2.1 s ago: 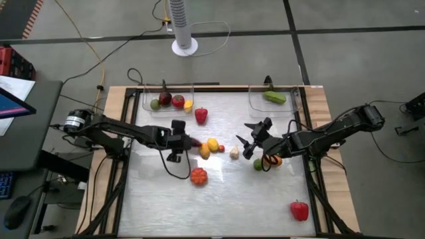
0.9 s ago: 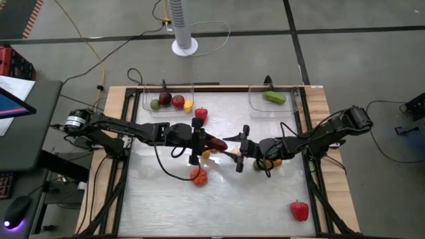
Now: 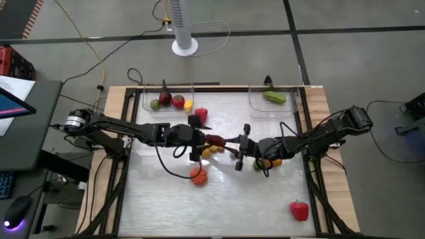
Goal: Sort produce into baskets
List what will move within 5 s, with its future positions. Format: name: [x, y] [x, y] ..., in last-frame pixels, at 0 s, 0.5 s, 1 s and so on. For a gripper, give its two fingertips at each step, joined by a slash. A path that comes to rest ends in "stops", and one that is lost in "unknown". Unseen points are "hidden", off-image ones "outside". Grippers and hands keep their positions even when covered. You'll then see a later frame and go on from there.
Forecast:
purple sweet potato: [214, 140] [246, 110] [258, 94] hidden hidden hidden [263, 108] stops
robot's left gripper: [212, 130]/[212, 145] [210, 124]/[211, 139] [188, 103]/[192, 115] [168, 102]/[172, 114] [177, 106]/[180, 118] [176, 116]/[177, 129] [169, 118]/[169, 132] [174, 115]/[175, 129] [174, 118]/[175, 131] [164, 115]/[165, 128] [161, 116]/[162, 129]
robot's right gripper: [222, 145]/[223, 139] [247, 116]/[251, 113] [257, 97]/[262, 94] [254, 102]/[264, 98] [248, 141]/[255, 130] [261, 180]/[268, 169] [267, 185]/[276, 176] [268, 164]/[274, 151] [270, 165]/[276, 152] [272, 162]/[277, 152] [260, 131]/[266, 121]

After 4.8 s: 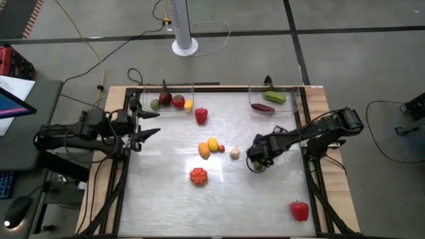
robot's right gripper: [269, 149]/[274, 139] [259, 106]/[267, 96] [257, 106]/[269, 95] [233, 146]/[241, 132] [229, 155]/[237, 142] [232, 157]/[239, 145] [234, 154]/[237, 148] [231, 145]/[234, 139] [252, 110]/[257, 105] [265, 99]/[274, 92] [250, 141]/[258, 129]

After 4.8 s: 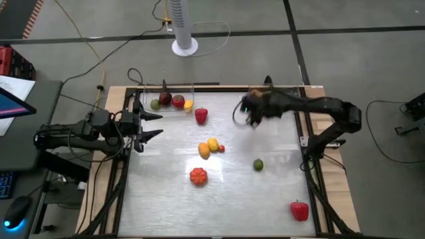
green lime: [258, 165] hidden hidden hidden hidden hidden [210, 108] [195, 108] [180, 108] [173, 108] [178, 109]
robot's left gripper: [162, 117]/[163, 130] [162, 117]/[163, 130] [163, 118]/[164, 131] [163, 118]/[164, 131] [163, 118]/[163, 130] [163, 118]/[164, 130] [155, 113]/[156, 126] [154, 114]/[155, 126] [153, 109]/[155, 122] stops
robot's right gripper: [256, 115]/[266, 105] [253, 162]/[262, 150] [255, 168]/[264, 158] [261, 165]/[266, 159] [253, 133]/[258, 125] [245, 106]/[251, 100] [206, 112]/[209, 106] [178, 100]/[180, 93] [183, 102]/[188, 91] [194, 116]/[198, 105] [201, 115]/[205, 104]

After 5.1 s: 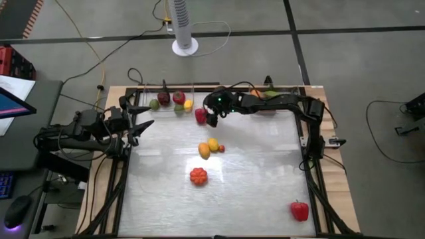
red bell pepper: [201, 116] [201, 116] [203, 114] [217, 111] [230, 121] [233, 116] hidden hidden [265, 104] stops
robot's right gripper: [201, 115]/[205, 104] [197, 118]/[201, 104] [198, 117]/[202, 105] [208, 116]/[211, 107] [223, 125]/[224, 117] [223, 124]/[225, 117] [237, 104]/[241, 97] [256, 93]/[263, 87] [256, 93]/[265, 86] [231, 123]/[238, 112] [219, 154]/[224, 142]

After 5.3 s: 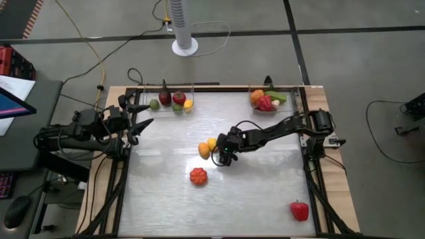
small red fruit: hidden hidden [213, 119] [194, 106] [182, 101] stops
yellow lemon: [212, 145] [212, 145] [212, 145] [212, 145] [212, 145] [212, 145] [213, 145] [216, 146] [226, 149] [230, 148] [230, 147]
orange mango: [204, 151] [204, 151] [204, 151] [204, 151] [204, 151] [204, 151] [203, 152] [197, 158] stops
robot's right gripper: [219, 152]/[224, 142] [222, 147]/[224, 144] [212, 122]/[215, 118] [192, 107]/[194, 103] [182, 105]/[187, 96] [202, 140]/[204, 128] [206, 139]/[211, 129] [208, 150]/[213, 141] [213, 144]/[215, 140] [216, 137]/[217, 134] [225, 147]/[231, 135]

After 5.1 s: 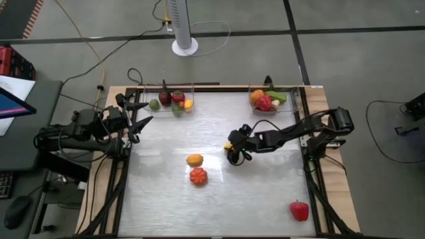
green lime: [177, 109] [177, 109] [177, 109] [177, 109] [177, 109] [177, 109] [177, 109] [177, 109] [177, 109] [172, 109] [167, 110]
yellow lemon: [230, 147] [235, 147] [243, 150] [257, 153] hidden hidden [253, 145] [231, 129] [194, 102] [182, 102] [177, 108]
robot's right gripper: [224, 148]/[231, 136] [227, 149]/[233, 139] [230, 146]/[234, 139] [229, 144]/[231, 140] [248, 153]/[253, 142] [256, 152]/[265, 141] [256, 152]/[261, 145] [227, 128]/[232, 120] [190, 106]/[195, 97] [182, 100]/[187, 90] [190, 134]/[193, 122]

